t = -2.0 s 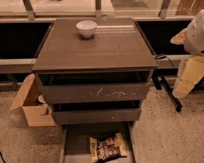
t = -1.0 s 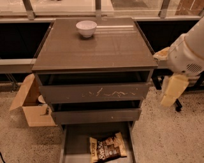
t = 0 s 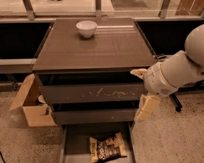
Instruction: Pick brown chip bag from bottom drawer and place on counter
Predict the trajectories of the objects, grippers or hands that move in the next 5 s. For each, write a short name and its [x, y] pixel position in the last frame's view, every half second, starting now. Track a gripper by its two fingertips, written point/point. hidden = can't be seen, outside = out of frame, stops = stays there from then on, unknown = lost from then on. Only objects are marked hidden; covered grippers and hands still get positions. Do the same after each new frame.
robot gripper: [130, 72]/[136, 121] [127, 81]/[133, 128] [121, 97]/[128, 141] [114, 112]/[121, 153] [111, 119]/[118, 157] [109, 121]/[116, 157] [105, 125]/[113, 157] [105, 129]/[112, 159] [105, 133]/[112, 161] [105, 135]/[111, 162] [105, 135]/[110, 161]

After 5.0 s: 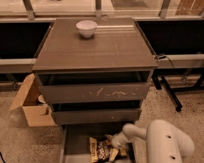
brown chip bag: [108, 148] [108, 149] [108, 151] [107, 153] stops
robot gripper: [105, 135]/[110, 161] [106, 138]/[108, 156] [107, 142]/[107, 150] [108, 143]/[108, 146] [109, 142]/[109, 144] [109, 140]/[110, 146] [107, 135]/[111, 153] [108, 131]/[113, 160] [108, 134]/[112, 161] [107, 137]/[111, 161] [106, 141]/[107, 158]

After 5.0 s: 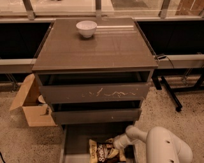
brown chip bag: [107, 153] [107, 151] [107, 146] [111, 144] [115, 141] [115, 137] [116, 128] [115, 116] [116, 110] [121, 89] [123, 78]
robot gripper: [106, 141]/[107, 158] [107, 142]/[108, 154] [110, 141]/[109, 147] [116, 138]/[115, 146] [121, 136]/[119, 144] [121, 131]/[120, 140] [122, 121]/[122, 131] [122, 110]/[123, 120] [122, 104]/[124, 114] [127, 83]/[129, 93] [130, 71]/[132, 82]

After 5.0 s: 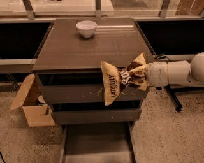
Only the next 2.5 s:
brown chip bag: [123, 78] [122, 56] [118, 40] [115, 34] [116, 32] [117, 34]
robot gripper: [130, 71]/[132, 82] [131, 49]/[130, 61] [128, 32]/[126, 45] [124, 27]/[121, 38] [125, 25]/[120, 36] [122, 23]/[119, 42]

